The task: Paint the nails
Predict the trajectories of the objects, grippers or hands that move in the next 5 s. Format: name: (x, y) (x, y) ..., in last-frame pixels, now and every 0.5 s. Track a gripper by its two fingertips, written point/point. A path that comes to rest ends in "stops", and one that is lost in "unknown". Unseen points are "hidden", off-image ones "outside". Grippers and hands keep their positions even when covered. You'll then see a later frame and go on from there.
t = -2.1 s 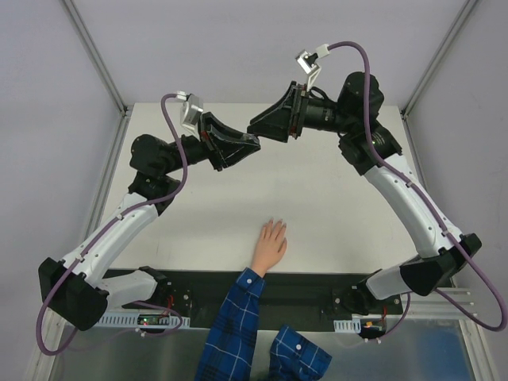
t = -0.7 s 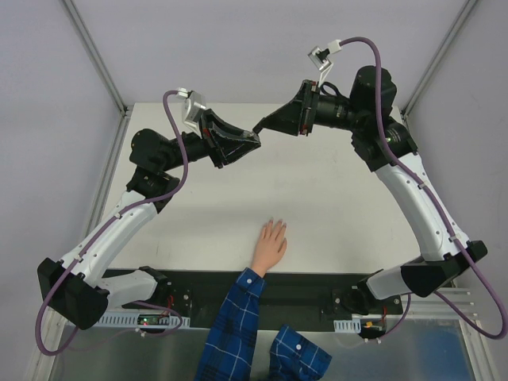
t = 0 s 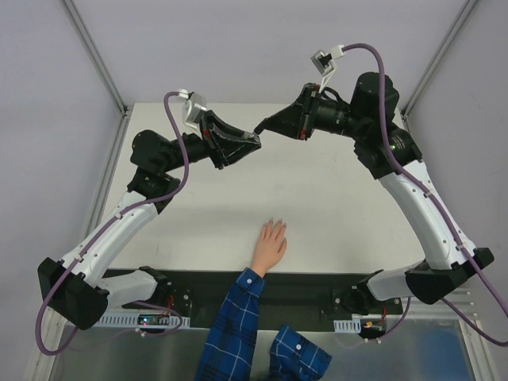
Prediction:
glass nail polish bottle: (250, 138) (251, 139) (250, 139) (249, 140) (249, 141) (248, 140) (237, 130) (231, 115) (238, 107) (240, 98) (239, 94)
black brush cap: (260, 127) (263, 127) (264, 127) (265, 126) (266, 125) (270, 128) (286, 166) (286, 202) (285, 211) stops
robot's left gripper: (259, 137)/(260, 141) (260, 138)/(261, 142) (259, 139)/(260, 143) (258, 140)/(259, 144) (258, 141)/(259, 145) (257, 140)/(258, 144) (242, 131)/(244, 135) (240, 113)/(241, 118) (244, 108)/(245, 112) (250, 98)/(251, 101) (247, 94)/(248, 97)
robot's right gripper: (262, 123)/(264, 122) (266, 123)/(267, 122) (267, 123)/(268, 122) (267, 122)/(268, 121) (270, 120)/(271, 118) (275, 119)/(276, 118) (293, 151)/(295, 150) (286, 197)/(288, 196) (285, 209)/(288, 208) (284, 212)/(286, 211) (282, 207)/(284, 206)

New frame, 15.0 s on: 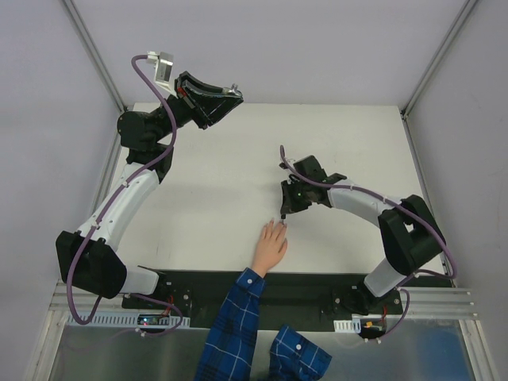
glass nail polish bottle: (232, 93) (232, 93) (232, 93) (232, 93) (232, 93) (232, 93) (230, 105) (231, 123) (241, 139) (246, 144) (247, 143)
black brush cap: (283, 215) (283, 215) (281, 215) (280, 214) (282, 213) (283, 212) (289, 183) (289, 141) (271, 120) (264, 120) (263, 123)
robot's left gripper: (241, 92)/(241, 95) (241, 92)/(241, 95) (241, 92)/(241, 95) (241, 92)/(241, 95) (240, 92)/(241, 95) (240, 92)/(241, 95) (239, 97)/(240, 100) (237, 122)/(238, 127) (250, 142)/(250, 146) (255, 145)/(255, 149) (255, 143)/(255, 147)
robot's right gripper: (282, 212)/(285, 211) (282, 211)/(284, 210) (280, 210)/(282, 209) (279, 211)/(281, 211) (282, 209)/(284, 208) (283, 209)/(285, 208) (290, 191)/(292, 190) (290, 137)/(292, 136) (274, 109)/(276, 108) (267, 115)/(268, 114) (265, 119)/(266, 118)

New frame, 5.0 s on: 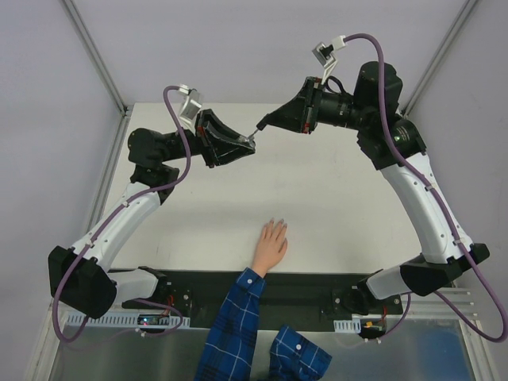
black brush cap: (263, 123) (263, 123) (262, 125) (257, 128) (256, 129) (259, 127) (257, 133) (256, 141) stops
robot's left gripper: (255, 143)/(255, 147) (253, 142)/(253, 146) (253, 142)/(253, 146) (253, 141)/(253, 146) (253, 138)/(253, 142) (260, 138)/(261, 142) (257, 144)/(257, 148) (256, 151)/(256, 156) (257, 152)/(256, 156) (256, 146)/(257, 151) (260, 129)/(262, 132)
robot's right gripper: (265, 119)/(266, 118) (265, 119)/(266, 118) (264, 121)/(265, 120) (261, 122)/(262, 121) (253, 125)/(254, 124) (259, 125)/(261, 124) (261, 135)/(276, 128) (263, 144)/(264, 128) (257, 141)/(257, 133) (252, 133)/(252, 132) (261, 115)/(264, 116)

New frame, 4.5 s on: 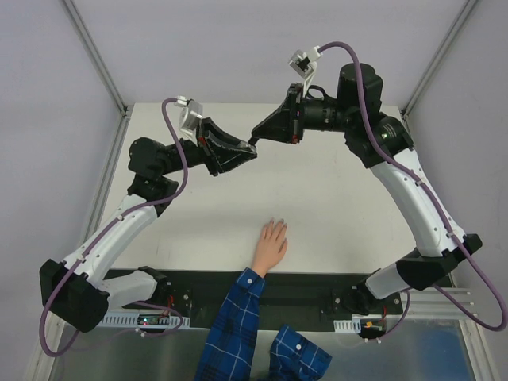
glass nail polish bottle: (248, 148) (248, 148) (249, 149) (249, 151) (249, 148) (254, 128) (247, 136) (246, 148) (245, 154) (251, 131) (255, 116)
black brush cap: (255, 138) (257, 138) (259, 139) (260, 141) (257, 137) (260, 119) hidden hidden (253, 144) (258, 122) hidden
robot's left gripper: (256, 146)/(257, 151) (260, 129)/(262, 132) (258, 146)/(259, 150) (259, 152)/(259, 156) (259, 150)/(259, 154) (260, 119)/(263, 122) (253, 136)/(256, 140) (254, 155)/(255, 159) (255, 155)/(255, 159) (254, 128)/(256, 132) (259, 115)/(262, 118)
robot's right gripper: (252, 133)/(252, 132) (261, 115)/(264, 116) (262, 137)/(271, 123) (259, 142)/(260, 130) (255, 137)/(255, 136) (259, 107)/(261, 107) (246, 131)/(266, 121) (252, 144)/(253, 128) (249, 144)/(248, 137) (246, 119)/(247, 119) (247, 107)/(263, 108)

